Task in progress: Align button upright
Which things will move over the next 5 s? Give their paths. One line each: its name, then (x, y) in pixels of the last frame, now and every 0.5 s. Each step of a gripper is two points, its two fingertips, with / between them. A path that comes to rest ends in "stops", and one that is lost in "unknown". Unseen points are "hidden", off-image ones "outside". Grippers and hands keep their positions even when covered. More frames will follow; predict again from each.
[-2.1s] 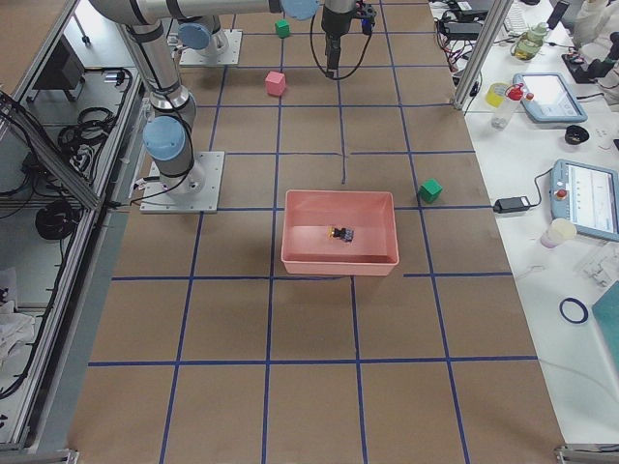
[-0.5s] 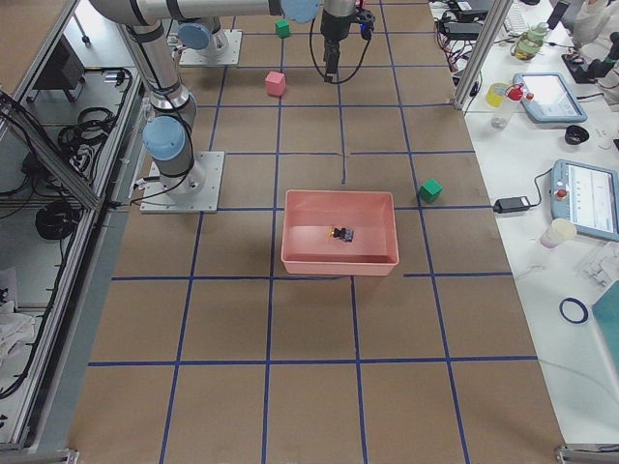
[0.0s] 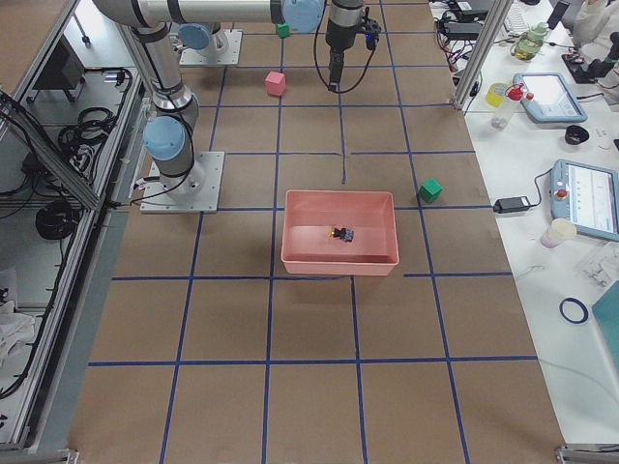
yellow-capped push button: (341, 234) (341, 234) (341, 234) (341, 234) (341, 234) (341, 234) (342, 234) (342, 234) (349, 223) (359, 203) (375, 161)
robot's right gripper: (332, 71)/(331, 90) (348, 115)/(346, 136) (353, 163)/(352, 185) (350, 198)/(349, 221) (346, 214)/(343, 237) (343, 219)/(340, 241) (341, 222)/(338, 244) (338, 228)/(336, 242) (343, 226)/(342, 236) (353, 204)/(352, 214) (372, 154)/(373, 163)

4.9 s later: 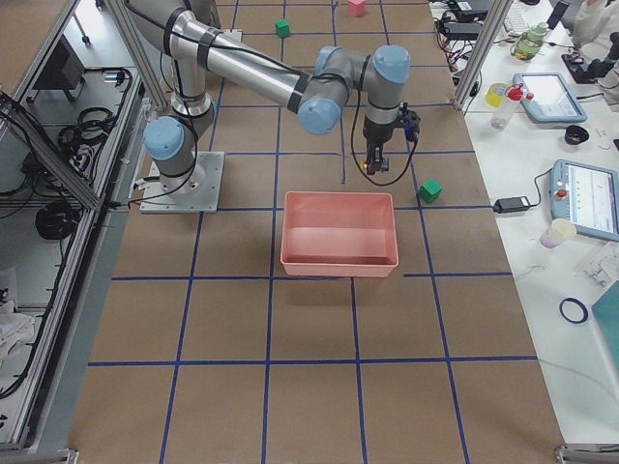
yellow-capped push button: (375, 165) (374, 128) (373, 93) (368, 89) (363, 91) (362, 94) stops
robot's left gripper: outside outside outside outside outside outside outside outside outside outside (329, 12)/(332, 25)
robot's right gripper: (370, 162)/(371, 172) (372, 110)/(373, 119) (370, 92)/(370, 100) (365, 86)/(366, 93) (359, 90)/(360, 97) (356, 96)/(358, 103) (358, 97)/(360, 104) (359, 88)/(363, 102) (355, 75)/(360, 91) (346, 73)/(349, 91) (338, 70)/(340, 88)

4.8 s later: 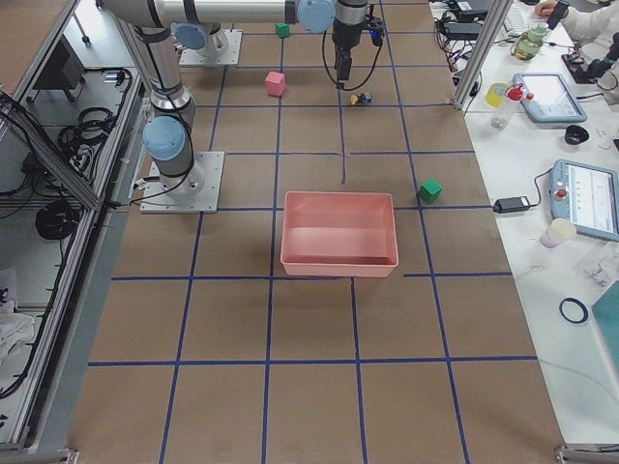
yellow-capped push button: (361, 99) (361, 99) (361, 99) (361, 99) (361, 99) (361, 99) (361, 99) (362, 96) (362, 92) (355, 84) (349, 79)
robot's left gripper: outside/(330, 12) (331, 31)/(335, 44) (333, 59)/(337, 72) (338, 80)/(340, 92) (348, 86)/(351, 99) (352, 87)/(356, 100) (354, 91)/(358, 101) (356, 94)/(358, 100) (357, 88)/(359, 94) (353, 76)/(356, 82) (343, 72)/(346, 77)

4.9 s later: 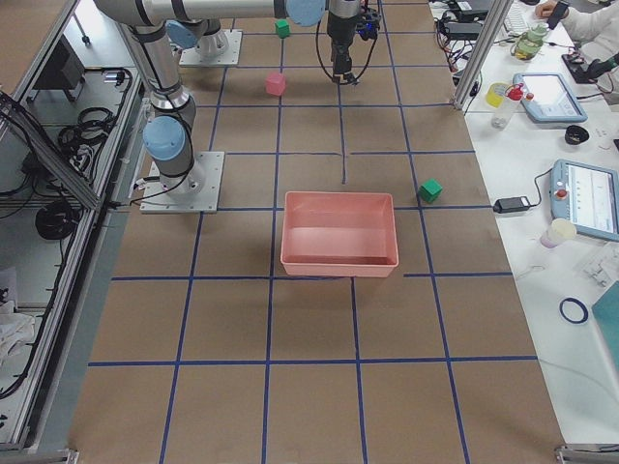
yellow-capped push button: (349, 78) (345, 83) (340, 87) (337, 91) (337, 94) stops
robot's left gripper: (344, 72)/(347, 77) (332, 82)/(339, 86) (330, 82)/(338, 86) (334, 89)/(342, 92) (334, 90)/(342, 94) (332, 88)/(342, 93) (332, 77)/(349, 85) (336, 44)/(346, 54) (332, 3)/(334, 15) outside outside

